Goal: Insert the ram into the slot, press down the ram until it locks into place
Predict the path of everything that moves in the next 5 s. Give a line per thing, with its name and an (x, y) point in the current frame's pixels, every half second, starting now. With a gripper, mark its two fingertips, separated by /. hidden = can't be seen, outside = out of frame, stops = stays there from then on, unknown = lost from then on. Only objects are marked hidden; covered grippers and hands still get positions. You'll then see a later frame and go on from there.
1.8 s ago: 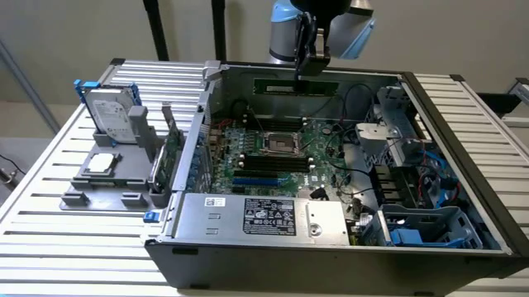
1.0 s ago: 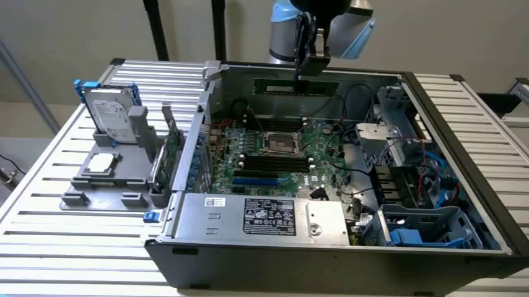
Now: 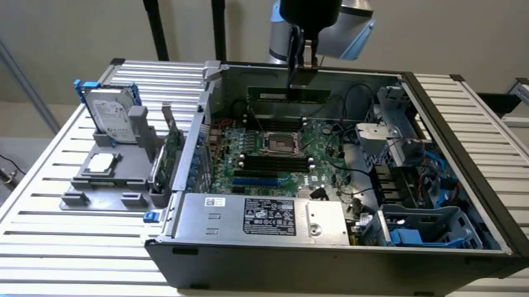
green RAM stick: (289, 95) (288, 99) (287, 104) (286, 108) (286, 112) (285, 116) (285, 120) (284, 124) (284, 128) (283, 131) (282, 135)
gripper: (292, 94)/(292, 95) (291, 98)/(292, 100) (291, 103)/(291, 104) (290, 107)/(290, 109) (289, 111)/(289, 113) (288, 116)/(288, 117) (288, 120)/(288, 121) (287, 124)/(287, 125) (286, 128)/(286, 129) (285, 132)/(286, 133) (285, 136)/(285, 137)

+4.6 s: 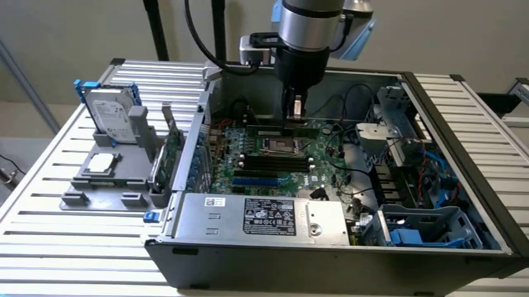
green RAM stick: (283, 132) (282, 136) (282, 140) (281, 143) (281, 146) (280, 149) (280, 152) (279, 155) stops
gripper: (285, 132)/(285, 134) (285, 137)/(285, 138) (284, 140)/(284, 142) (283, 144)/(283, 145) (283, 147)/(283, 149) (282, 151)/(282, 152) (282, 155)/(282, 156) (281, 156)/(282, 157) stops

